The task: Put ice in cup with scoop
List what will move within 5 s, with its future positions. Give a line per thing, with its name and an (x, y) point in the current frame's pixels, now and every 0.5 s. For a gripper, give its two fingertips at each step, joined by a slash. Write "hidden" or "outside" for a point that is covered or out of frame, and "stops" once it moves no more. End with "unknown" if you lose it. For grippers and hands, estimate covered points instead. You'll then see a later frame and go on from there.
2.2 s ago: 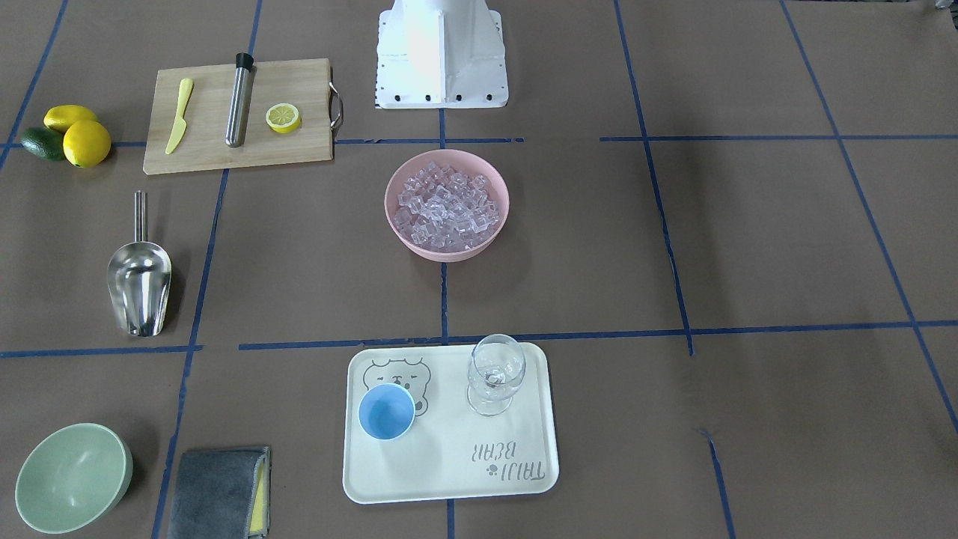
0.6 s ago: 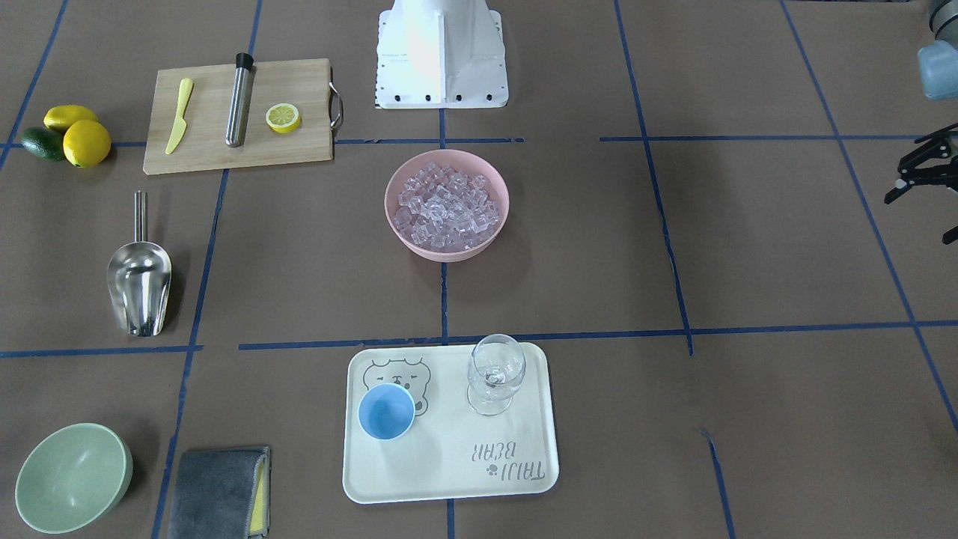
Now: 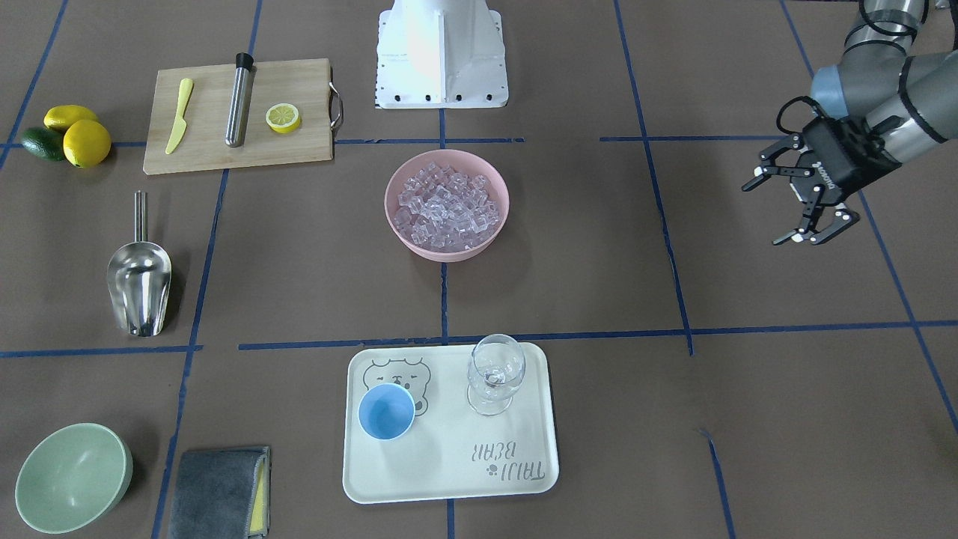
metal scoop: (139, 277) (139, 277) (139, 277) (139, 277) (139, 277) (139, 277) (139, 277) (139, 277) (137, 277) (153, 270) (207, 249)
robot's left gripper: (777, 240)/(747, 192) (628, 245)/(615, 197) (543, 239)/(537, 194) (528, 231)/(521, 186) stops
robot's right gripper: outside outside (28, 204)/outside (93, 193)/(37, 212) (142, 186)/(87, 194) (157, 196)/(102, 203) (167, 209)/(115, 219) (170, 215)/(120, 224) (157, 223)/(132, 227) (151, 218)/(139, 220) (187, 193)/(175, 198)

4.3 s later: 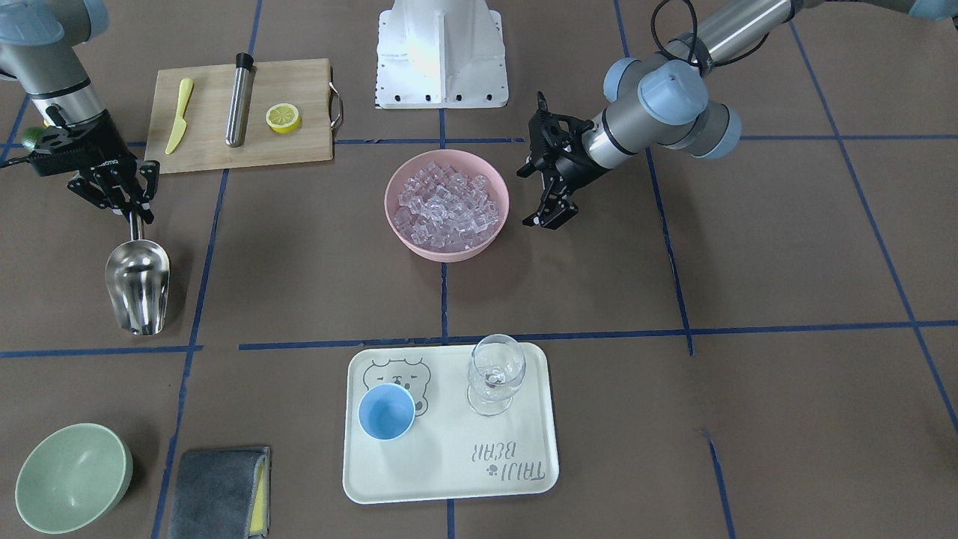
metal scoop: (136, 277) (190, 256) (245, 234) (299, 204) (354, 170) (389, 152) (390, 161) (399, 163) (411, 165) (416, 178) (419, 182)
robot's right gripper: (150, 223)/(138, 225) (172, 200)/(160, 204) (217, 184)/(205, 190) (296, 153)/(285, 160) (339, 119)/(329, 126) (326, 94)/(318, 102) (342, 110)/(335, 118) (351, 117)/(346, 126) (363, 124)/(359, 133) (362, 141)/(357, 150) (359, 153)/(354, 162)

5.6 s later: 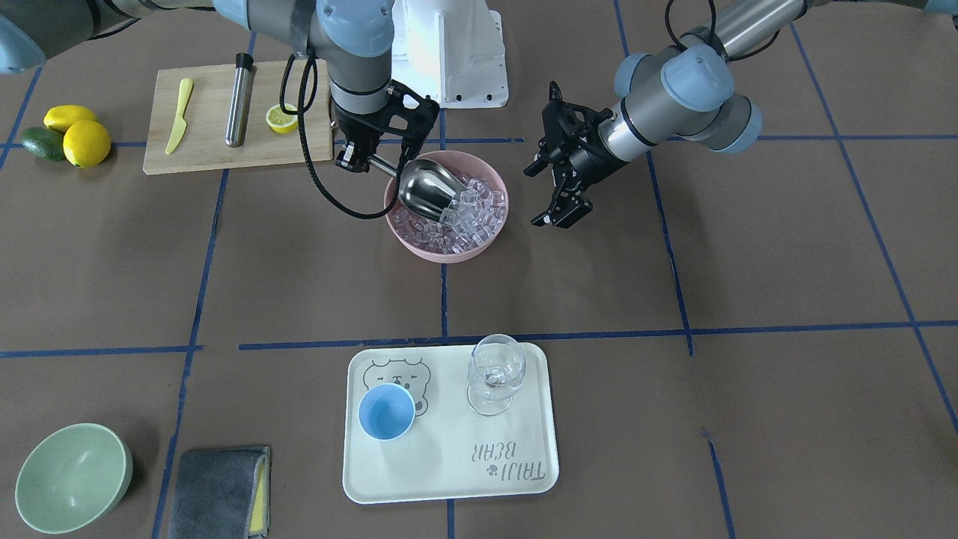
metal scoop: (425, 187) (426, 189) (428, 191) (430, 189) (430, 186) (427, 184) (418, 192) (383, 235) (348, 278) (341, 311) (337, 342)
portion of clear ice cubes: (465, 211) (466, 211) (467, 211) (465, 206) (458, 201) (446, 198) (430, 205) (393, 251) (357, 296) (349, 327) (344, 357)
robot's left gripper: (534, 226)/(526, 180) (536, 226)/(527, 180) (542, 225)/(533, 178) (543, 222)/(534, 175) (544, 220)/(536, 172) (545, 220)/(536, 172) (547, 222)/(538, 174) (556, 227)/(546, 179) stops
robot's right gripper: (369, 158)/(364, 167) (369, 161)/(364, 171) (371, 166)/(366, 176) (378, 166)/(372, 175) (382, 161)/(376, 170) (378, 162)/(371, 171) (363, 151)/(355, 160) (320, 158)/(309, 166) (310, 212)/(297, 219) (303, 263)/(290, 270) (295, 274)/(281, 282)

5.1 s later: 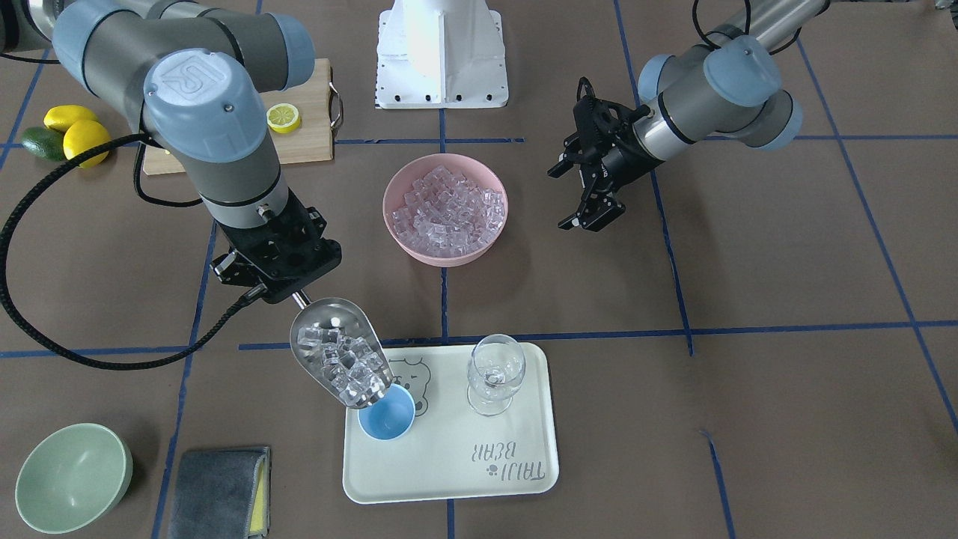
metal scoop: (337, 346) (332, 343) (332, 344) (337, 349) (341, 353) (322, 345) (290, 330) (236, 312) (168, 290) (123, 275) (129, 273)
portion of clear ice cubes: (343, 361) (342, 365) (350, 375) (366, 391) (382, 406) (388, 413) stops
robot's left gripper: (562, 228)/(551, 180) (560, 227)/(549, 180) (560, 228)/(549, 180) (560, 228)/(549, 180) (561, 228)/(550, 180) (561, 227)/(550, 180) (561, 227)/(550, 180) (561, 228)/(550, 180) (562, 228)/(551, 180) (575, 234)/(562, 186) (628, 250)/(608, 200)
robot's right gripper: (294, 273)/(280, 281) (282, 265)/(269, 273) (283, 267)/(270, 276) (277, 267)/(264, 276) (284, 268)/(270, 278) (271, 274)/(258, 286) (244, 255)/(230, 265) (201, 228)/(185, 234) (167, 196)/(151, 198) (145, 206)/(131, 206) (150, 204)/(136, 204)

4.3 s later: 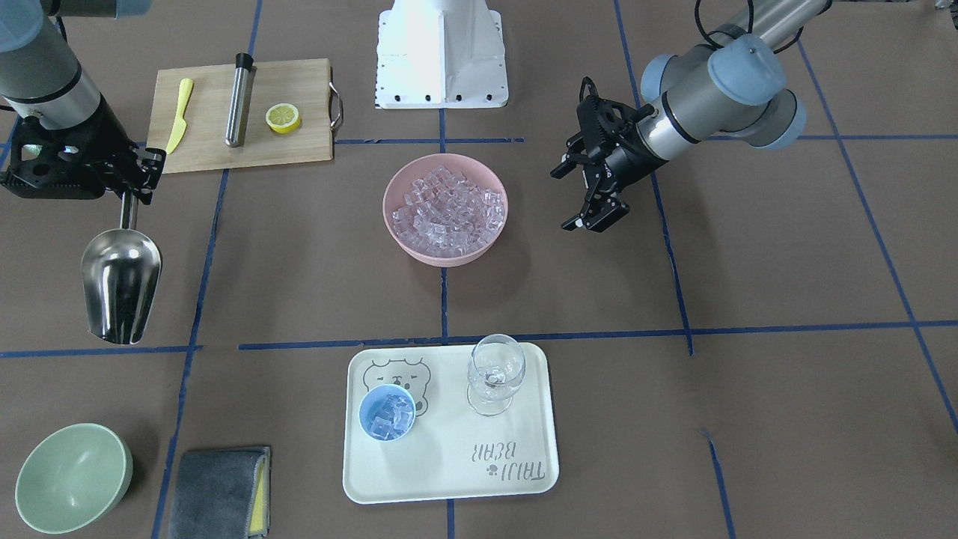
metal scoop: (121, 275) (127, 273) (133, 271) (138, 270) (140, 271) stops
robot's left gripper: (566, 230)/(555, 182) (611, 245)/(593, 197) (702, 265)/(671, 215) (780, 273)/(739, 227) (934, 261)/(862, 232) (951, 223)/(882, 199) (949, 211)/(884, 187) (949, 211)/(884, 187) outside/(895, 185) outside/(939, 172) outside
robot's right gripper: (149, 200)/(134, 199) (147, 207)/(134, 207) (157, 204)/(144, 204) (160, 208)/(147, 208) (161, 210)/(149, 210) (165, 216)/(153, 216) (169, 219)/(157, 220) (183, 217)/(143, 218) (174, 210)/(119, 211) (71, 213)/(10, 217) outside

